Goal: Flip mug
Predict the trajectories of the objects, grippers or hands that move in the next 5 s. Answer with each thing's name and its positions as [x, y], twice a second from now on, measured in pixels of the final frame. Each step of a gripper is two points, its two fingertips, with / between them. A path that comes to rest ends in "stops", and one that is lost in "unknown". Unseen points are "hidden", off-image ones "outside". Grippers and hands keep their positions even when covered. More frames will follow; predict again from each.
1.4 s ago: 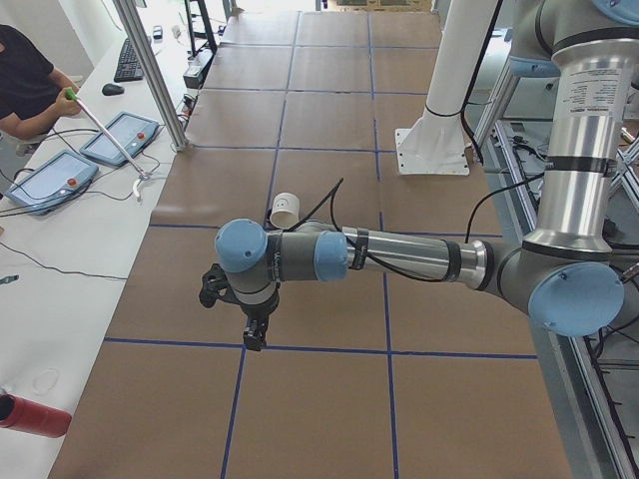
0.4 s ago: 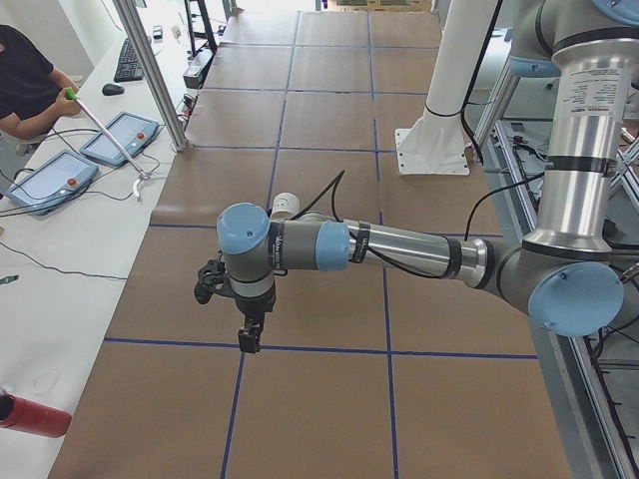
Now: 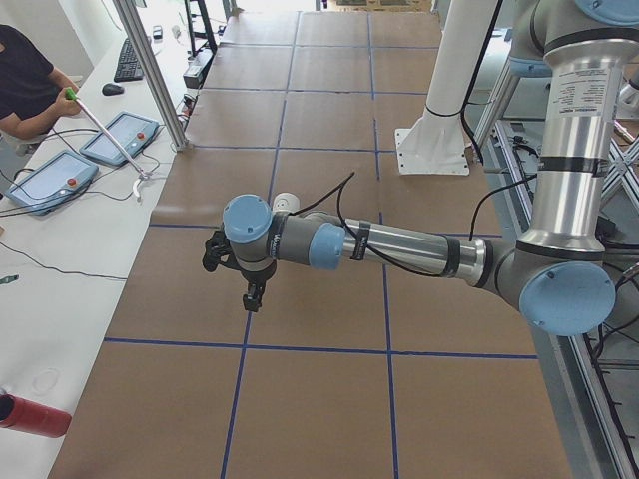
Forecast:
white mug with black handle: [285, 210] [285, 210] [285, 210] [285, 210] [285, 210] [285, 210] [285, 210] [285, 210] [285, 208] [285, 188] [286, 169]
robot's left gripper: [257, 307]/[268, 274] [260, 276]/[266, 244] [268, 266]/[268, 235] [271, 245]/[269, 216] [277, 224]/[275, 197] [277, 219]/[275, 194] [279, 218]/[277, 193] [280, 214]/[279, 191] [281, 203]/[280, 195] [283, 195]/[282, 192] [282, 163]/[281, 161]

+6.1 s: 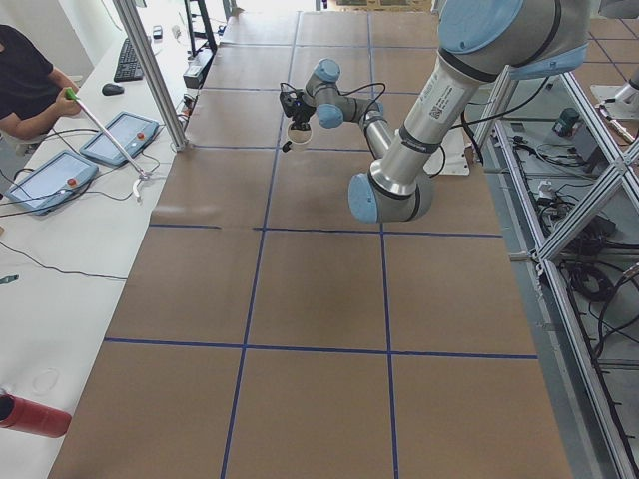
robot's left gripper: [290, 129]/[290, 127] [298, 129]/[298, 128] [301, 131]/[300, 130] [301, 135]/[301, 134] [301, 138]/[300, 137] [302, 141]/[301, 134] [302, 139]/[300, 125] [290, 122]/[291, 107] [263, 137]/[270, 121] [238, 201]/[252, 181] [238, 297]/[254, 266]

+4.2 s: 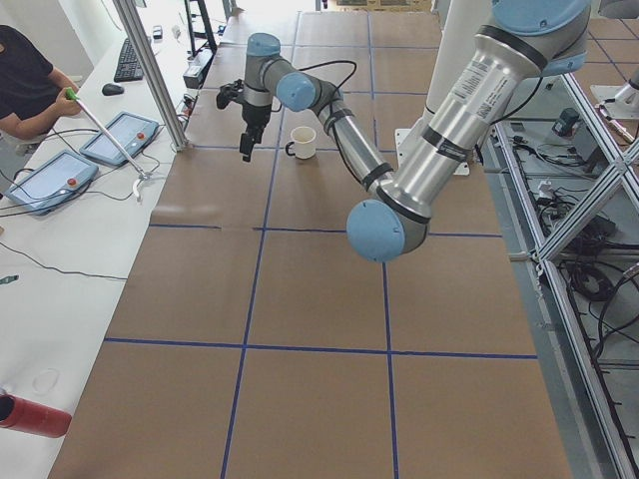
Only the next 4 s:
robot's left gripper: [247, 162]/[258, 145] [235, 247]/[251, 222] [246, 335]/[262, 301] [254, 357]/[268, 320] [258, 353]/[272, 316] [262, 341]/[272, 304] [265, 346]/[273, 309] stops

